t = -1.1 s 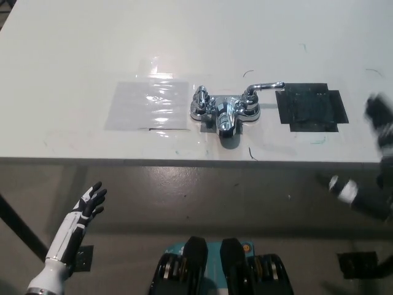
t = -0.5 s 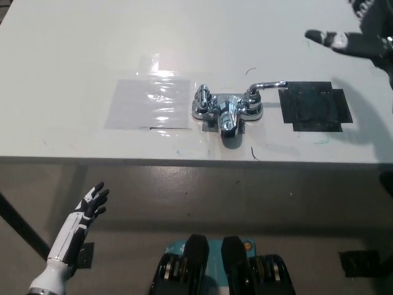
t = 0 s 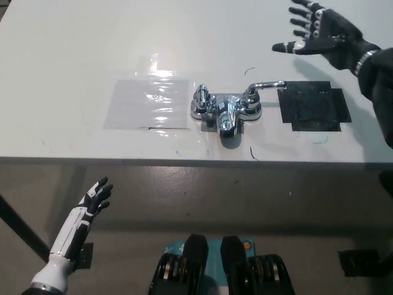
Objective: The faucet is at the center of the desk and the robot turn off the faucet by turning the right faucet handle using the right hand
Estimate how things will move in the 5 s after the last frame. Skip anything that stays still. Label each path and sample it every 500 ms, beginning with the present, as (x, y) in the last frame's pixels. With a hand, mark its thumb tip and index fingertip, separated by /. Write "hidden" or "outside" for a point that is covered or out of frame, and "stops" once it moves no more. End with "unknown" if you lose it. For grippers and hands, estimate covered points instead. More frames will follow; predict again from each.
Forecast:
chrome faucet lever handle: (263, 88) (263, 88) (263, 88) (263, 88) (262, 88) (257, 88) (253, 88) (246, 90) (243, 93) (240, 94) (239, 95)
left robot hand: (109, 193)/(106, 178) (112, 191)/(109, 176) (114, 188)/(111, 173) (115, 186)/(113, 171) (116, 185)/(113, 170) (117, 183)/(113, 168) (116, 182)/(113, 167) stops
right robot hand: (273, 47)/(292, 0) (251, 69)/(267, 27) (247, 86)/(261, 45) (247, 94)/(261, 52) (245, 92)/(259, 52) (242, 85)/(256, 51) (238, 90)/(250, 53) (225, 100)/(235, 57) (214, 101)/(227, 56) (207, 96)/(232, 52) (204, 89)/(244, 51)

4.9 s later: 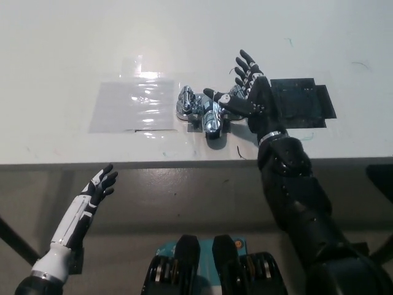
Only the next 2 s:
chrome faucet lever handle: (238, 95) (241, 95) (246, 96) (252, 96) (252, 96)
right robot hand: (204, 91)/(241, 51) (202, 79)/(252, 44) (221, 54)/(282, 20) (279, 46)/(351, 6) (318, 69)/(392, 16)

